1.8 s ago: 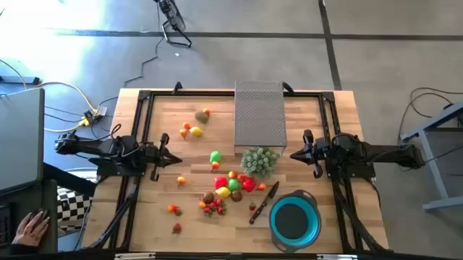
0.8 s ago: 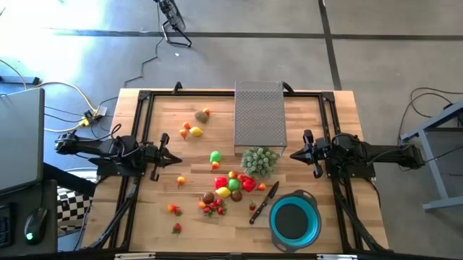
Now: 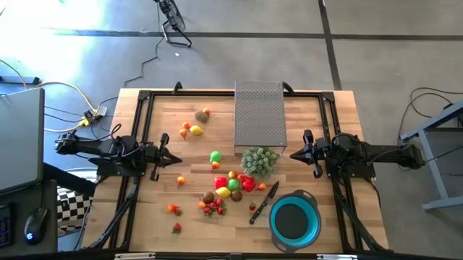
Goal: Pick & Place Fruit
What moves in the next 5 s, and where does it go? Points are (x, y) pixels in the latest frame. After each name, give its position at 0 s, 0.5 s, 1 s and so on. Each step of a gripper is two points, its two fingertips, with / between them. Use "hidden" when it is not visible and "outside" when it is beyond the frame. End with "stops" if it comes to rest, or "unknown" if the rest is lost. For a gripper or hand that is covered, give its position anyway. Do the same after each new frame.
robot's left gripper: (183, 163)/(183, 163) (183, 163)/(183, 163) (183, 163)/(183, 163) (183, 163)/(183, 163) (183, 163)/(183, 163) (183, 163)/(183, 163) (183, 163)/(183, 163) (179, 150)/(179, 150) (175, 137)/(175, 137) (185, 135)/(185, 135) (190, 129)/(190, 129)
robot's right gripper: (290, 157)/(290, 157) (290, 157)/(290, 157) (290, 157)/(290, 157) (290, 157)/(290, 157) (291, 156)/(291, 156) (291, 156)/(291, 156) (291, 155)/(291, 155) (293, 148)/(293, 148) (298, 135)/(298, 135) (290, 129)/(290, 129) (280, 126)/(280, 126)

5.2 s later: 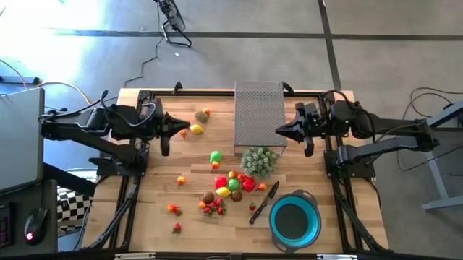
robot's left gripper: (192, 121)/(192, 121) (200, 124)/(200, 124) (199, 131)/(199, 131) (200, 138)/(200, 138) (198, 139)/(198, 139) (193, 137)/(193, 137) stops
robot's right gripper: (275, 131)/(275, 131) (276, 122)/(276, 122) (275, 127)/(275, 127) (275, 129)/(275, 129) (275, 133)/(275, 133) (279, 146)/(279, 146) (295, 159)/(295, 159) (308, 181)/(308, 181) (319, 201)/(319, 201) (320, 207)/(320, 207) (318, 219)/(324, 215)

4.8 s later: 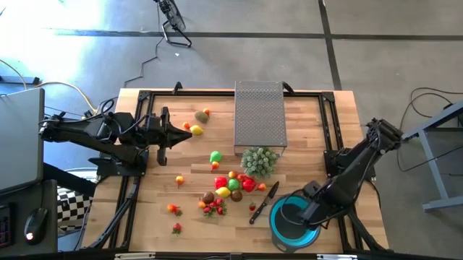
teal and gray colander: (295, 221) (295, 221) (295, 221) (295, 221) (294, 221) (293, 225) (292, 229) (286, 227) (277, 216) (261, 194) (248, 159)
robot's right gripper: (322, 214)/(324, 213) (316, 221)/(328, 215) (316, 225)/(328, 220) (314, 227)/(325, 223) (312, 225)/(320, 222) (315, 223)/(317, 222) (315, 225)/(316, 224) (309, 222)/(309, 222) (298, 207)/(298, 207) (280, 186)/(280, 186) (266, 153)/(266, 153)

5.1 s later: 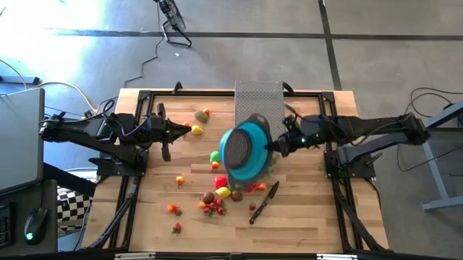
teal and gray colander: (246, 152) (252, 110) (258, 104) (258, 95) (260, 92) (261, 89) (261, 92) (262, 95) stops
robot's right gripper: (265, 146)/(265, 146) (271, 111)/(272, 110) (277, 100)/(278, 100) (277, 91)/(277, 91) (276, 88)/(277, 88) (278, 87)/(279, 87) (282, 89)/(283, 89) (282, 91)/(283, 91) stops

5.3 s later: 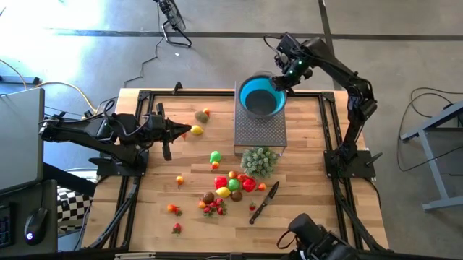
robot's right gripper: (278, 92)/(283, 90) (280, 84)/(285, 82) (284, 87)/(285, 86) (280, 108)/(280, 108) (272, 127)/(272, 127) (266, 130)/(266, 130) (260, 123)/(260, 123) (257, 116)/(257, 116) (254, 114)/(254, 114) (255, 115)/(255, 115) (266, 123)/(266, 123)

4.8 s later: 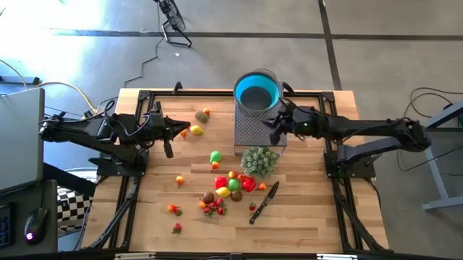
robot's left gripper: (191, 124)/(191, 124) (191, 124)/(191, 124) (191, 125)/(191, 125) (192, 128)/(192, 128) (192, 126)/(192, 126) (193, 132)/(193, 132) (198, 154)/(198, 154) (193, 158)/(193, 158) (192, 156)/(192, 156) (180, 156)/(180, 156) (178, 158)/(178, 158)
robot's right gripper: (262, 121)/(262, 121) (267, 127)/(267, 127) (267, 128)/(267, 128) (267, 131)/(267, 131) (267, 139)/(267, 139) (267, 139)/(267, 139) (267, 136)/(267, 136) (267, 132)/(267, 132) (267, 132)/(267, 132) (267, 130)/(267, 130) (268, 127)/(268, 127)

